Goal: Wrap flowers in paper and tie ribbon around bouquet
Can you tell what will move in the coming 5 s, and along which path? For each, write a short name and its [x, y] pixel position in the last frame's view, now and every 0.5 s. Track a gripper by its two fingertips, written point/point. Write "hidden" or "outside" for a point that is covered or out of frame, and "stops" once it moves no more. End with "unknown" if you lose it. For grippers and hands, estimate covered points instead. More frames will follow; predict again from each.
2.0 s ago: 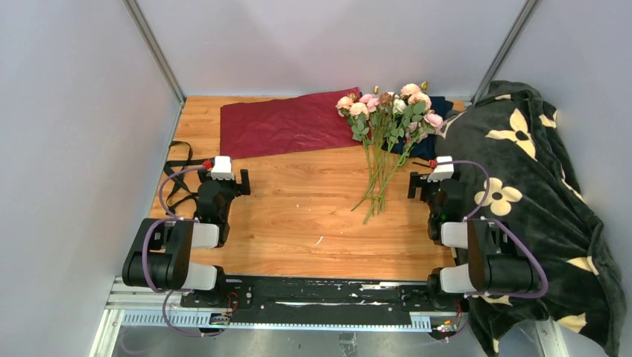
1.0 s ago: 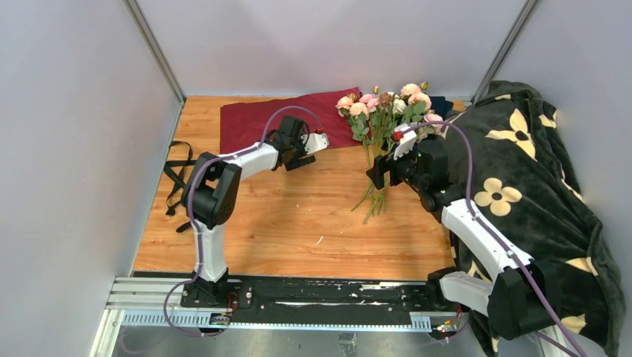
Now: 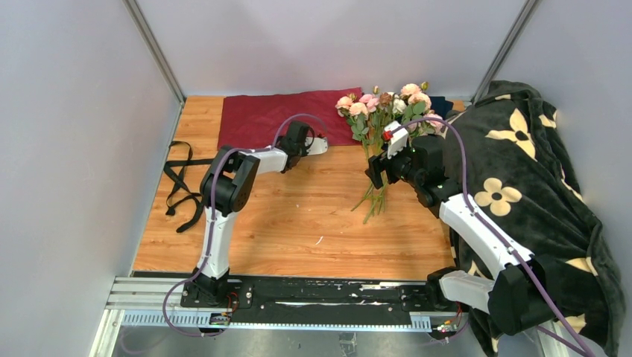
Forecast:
burgundy wrapping paper: [291, 119] [285, 120] [271, 127] [275, 140] [279, 152] [271, 167] [249, 183] [251, 194] [252, 194] [265, 186] [298, 148]
peach rose stem: [362, 138] [355, 142] [343, 149] [351, 146] [359, 143] [364, 141] stops
robot's left gripper: [286, 143]/[286, 143] [274, 129]/[274, 129] [261, 121]/[261, 121] [249, 102]/[249, 102] [261, 112]/[261, 112] [260, 146]/[260, 146] [243, 213]/[243, 213] [244, 224]/[244, 224] [244, 225]/[244, 225] [245, 194]/[246, 217] [227, 187]/[235, 199]
robot's right gripper: [366, 171]/[385, 157] [364, 172]/[384, 158] [350, 165]/[367, 157] [338, 160]/[348, 155] [359, 148]/[360, 148] [348, 159]/[366, 153] [339, 188]/[356, 185] [319, 159]/[331, 158] [316, 154]/[318, 154] [333, 147]/[333, 147] [341, 149]/[341, 149]

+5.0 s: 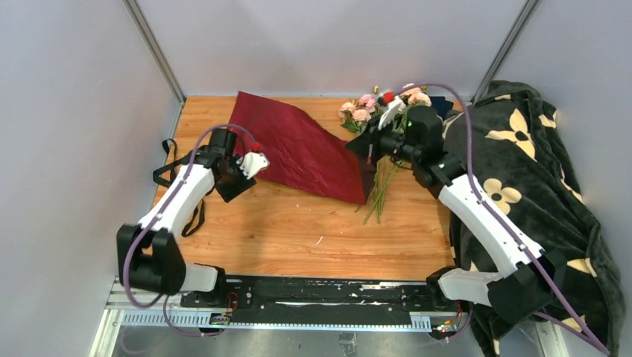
burgundy wrapping paper: [298, 148] [300, 148] [293, 156] [281, 164] [281, 164] [281, 164] [281, 164] [285, 167] [291, 173] [292, 178] [291, 178]
pink rose stem: [408, 147] [408, 147] [408, 147] [408, 147] [408, 147] [408, 147] [409, 148] [410, 149] [411, 149] [411, 149] [423, 139]
robot's left gripper: [226, 184]/[234, 197] [239, 159]/[251, 167] [173, 144]/[199, 140] [178, 153]/[204, 153] [226, 170]/[245, 182] [222, 181]/[240, 194] [222, 181]/[240, 194] [222, 181]/[240, 194] [236, 191]/[250, 208] [239, 192]/[253, 211] [239, 185]/[253, 205]
robot's right gripper: [345, 145]/[345, 145] [289, 213]/[289, 213] [262, 236]/[262, 236] [259, 233]/[259, 222] [373, 164]/[379, 164] [374, 158]/[383, 157] [376, 158]/[381, 157] [381, 162]/[381, 162] [395, 148]/[405, 148] [410, 143]/[419, 147] [408, 150]/[408, 150]

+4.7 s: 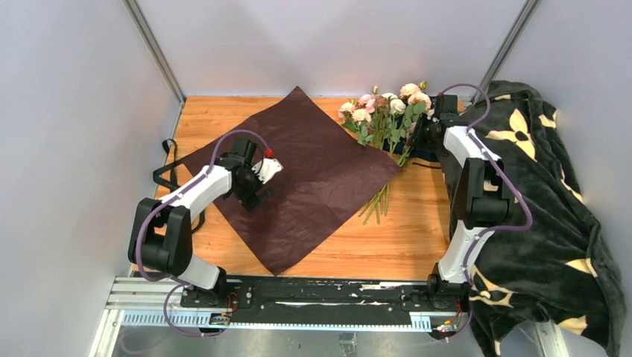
pink rose stem: [411, 149] [429, 135] [422, 105] [357, 86] [311, 89] [297, 108] [294, 150] stops
peach rose stem: [400, 136] [400, 136] [400, 136] [400, 136] [400, 136] [400, 136] [400, 136] [400, 136] [400, 134] [415, 110] [371, 126]
robot's left gripper: [239, 188]/[254, 207] [239, 186]/[253, 205] [260, 146]/[276, 166] [304, 125]/[318, 148] [319, 143]/[319, 143] [297, 154]/[297, 154] [279, 166]/[302, 167] [260, 147]/[285, 152] [254, 156]/[279, 163] [247, 151]/[271, 160] [224, 145]/[250, 152]
robot's right gripper: [408, 144]/[416, 147] [411, 147]/[411, 147] [446, 94]/[446, 94] [328, 94]/[328, 94] [311, 94]/[311, 94] [348, 120]/[362, 119] [401, 146]/[407, 147] [401, 131]/[407, 132] [404, 127]/[406, 127] [423, 108]/[423, 108] [371, 85]/[371, 85]

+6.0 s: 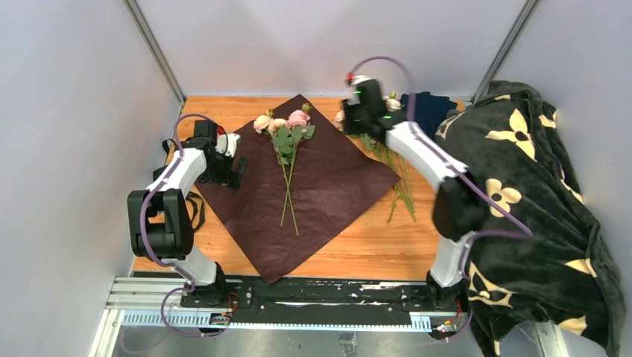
white rose stem: [396, 140] [397, 140] [391, 117] [362, 78] [274, 139] [278, 146] stops
pink rose stem: [378, 139] [378, 139] [378, 139] [378, 139] [378, 139] [378, 139] [378, 139] [378, 139] [415, 105] [469, 55] [425, 63]
rust brown flower stem: [386, 148] [386, 148] [385, 148] [385, 148] [385, 148] [385, 148] [385, 148] [385, 148] [417, 117] [462, 72] [404, 115]
robot's right gripper: [344, 127]/[352, 125] [398, 162]/[404, 162] [418, 154]/[418, 154] [341, 118]/[341, 118] [276, 167]/[281, 167] [353, 123]/[358, 122] [399, 173]/[406, 172] [392, 176]/[398, 176] [398, 177]/[398, 177] [461, 120]/[461, 120] [445, 121]/[445, 121]

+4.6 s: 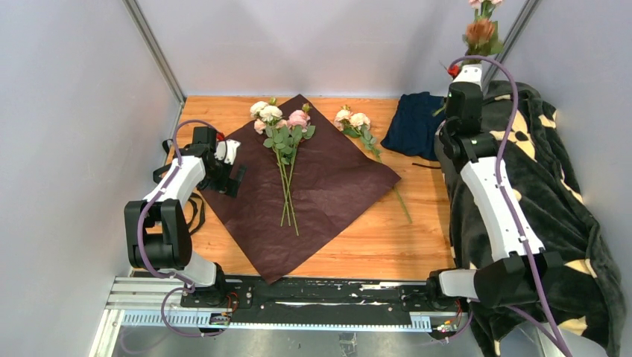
pink rose stem: [475, 49] [418, 65] [346, 71] [247, 88] [237, 104] [262, 138] [279, 155] stops
rust brown flower stem: [467, 67] [395, 122] [373, 141] [373, 141] [373, 141] [373, 141] [373, 141] [380, 112] [326, 128] [290, 152] [286, 163]
robot's left gripper: [211, 188]/[235, 196] [210, 187]/[235, 196] [219, 157]/[243, 166] [245, 126]/[265, 126] [257, 131]/[257, 131] [274, 179]/[292, 174] [260, 167]/[284, 166] [241, 172]/[266, 175] [236, 169]/[261, 174] [235, 174]/[260, 180] [236, 174]/[261, 180]
robot's right gripper: [470, 116]/[470, 116] [440, 120]/[440, 120] [372, 112]/[372, 112] [259, 155]/[259, 155] [275, 153]/[280, 148] [370, 130]/[381, 118] [382, 144]/[387, 131] [393, 125]/[393, 125] [366, 82]/[366, 82] [284, 176]/[284, 176] [280, 164]/[280, 164]

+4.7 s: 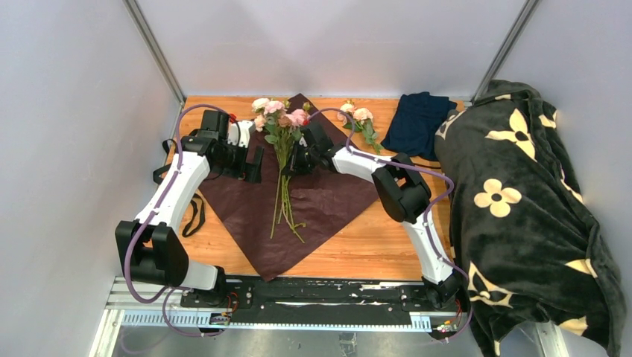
peach rose stem: [372, 142] [372, 142] [372, 142] [374, 140] [398, 95] [337, 126] [280, 164] stops
robot's left gripper: [236, 174]/[260, 180] [238, 176]/[262, 181] [239, 177]/[263, 183] [238, 178]/[262, 184] [238, 177]/[262, 184] [236, 177]/[261, 183] [233, 174]/[258, 182] [232, 174]/[257, 182] [228, 176]/[252, 186] [211, 189]/[236, 197] [211, 187]/[235, 195]
robot's right gripper: [283, 173]/[283, 173] [275, 154]/[285, 157] [348, 131]/[368, 127] [372, 140]/[374, 140] [395, 103]/[395, 103] [311, 103]/[311, 103] [279, 155]/[279, 155] [284, 148]/[301, 145] [394, 158]/[413, 165] [383, 168]/[395, 176] [383, 172]/[383, 172]

